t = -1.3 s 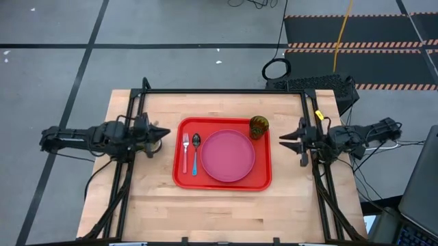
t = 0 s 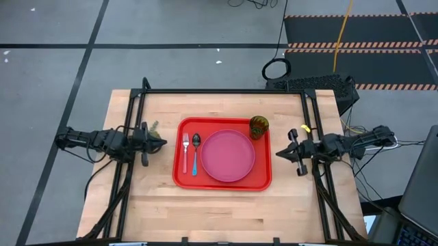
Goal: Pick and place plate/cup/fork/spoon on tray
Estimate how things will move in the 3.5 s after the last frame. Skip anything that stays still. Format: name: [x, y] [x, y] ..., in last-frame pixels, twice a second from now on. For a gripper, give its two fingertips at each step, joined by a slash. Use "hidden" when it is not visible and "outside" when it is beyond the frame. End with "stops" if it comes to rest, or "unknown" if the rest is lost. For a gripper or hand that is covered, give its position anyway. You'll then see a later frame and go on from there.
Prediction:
robot's left gripper: [167, 142]/[167, 142] [167, 149]/[167, 149] [167, 163]/[167, 163] stops

